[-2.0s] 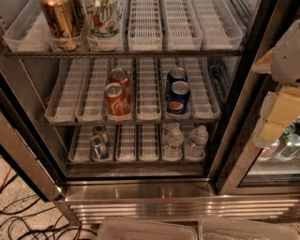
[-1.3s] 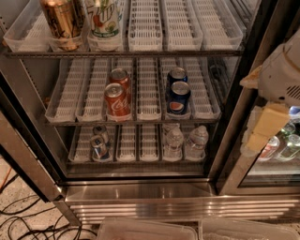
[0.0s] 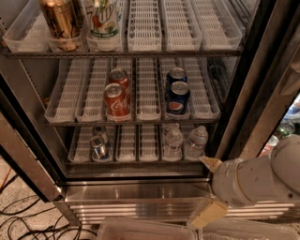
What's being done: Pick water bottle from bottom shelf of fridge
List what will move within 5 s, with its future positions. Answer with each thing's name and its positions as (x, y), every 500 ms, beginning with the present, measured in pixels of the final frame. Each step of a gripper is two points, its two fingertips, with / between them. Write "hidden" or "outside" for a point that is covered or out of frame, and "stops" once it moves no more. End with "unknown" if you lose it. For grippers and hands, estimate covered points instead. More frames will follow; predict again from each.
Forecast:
robot gripper: (190, 226)/(201, 158) (174, 234)/(186, 164) (172, 233)/(185, 162) (164, 221)/(188, 158) (154, 206)/(189, 151) (142, 192)/(185, 143) (128, 185)/(174, 137) (118, 182)/(168, 139) (122, 179)/(172, 140) (126, 182)/(178, 149) (129, 184)/(184, 158)

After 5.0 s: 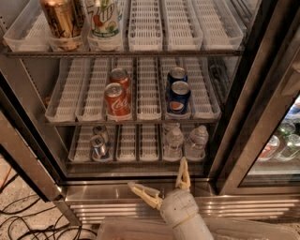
robot gripper: (129, 184)/(184, 158) (144, 189)/(198, 172) (156, 194)/(209, 183) (158, 195)/(211, 184) (159, 191)/(211, 181) (159, 186)/(210, 176) (160, 179)/(210, 171) (166, 171)/(216, 165) (171, 166)/(214, 162) (175, 164)/(209, 161) (180, 162)/(205, 160)

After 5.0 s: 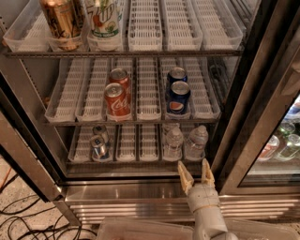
robot gripper: (180, 162)/(205, 160) (179, 160)/(203, 157) (179, 153)/(204, 152) (181, 149)/(206, 149) (183, 148)/(208, 149) (184, 146)/(209, 146) (182, 140)/(210, 142) (183, 137)/(209, 139) (185, 138)/(207, 139) (187, 138)/(207, 139) (189, 138)/(209, 140)

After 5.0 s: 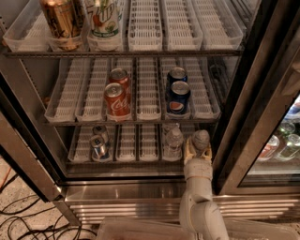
clear plastic water bottle: (199, 143) (200, 147) (200, 151) (197, 163) (195, 169) (194, 170) (191, 172) stops
robot gripper: (189, 138)/(209, 140) (190, 142)/(210, 143) (189, 149)/(211, 148) (185, 164)/(208, 159) (183, 172)/(206, 166) (182, 173)/(204, 166) (179, 177)/(200, 167) (178, 177)/(200, 167) (178, 179)/(199, 167) (179, 179)/(199, 165) (179, 179)/(198, 162)

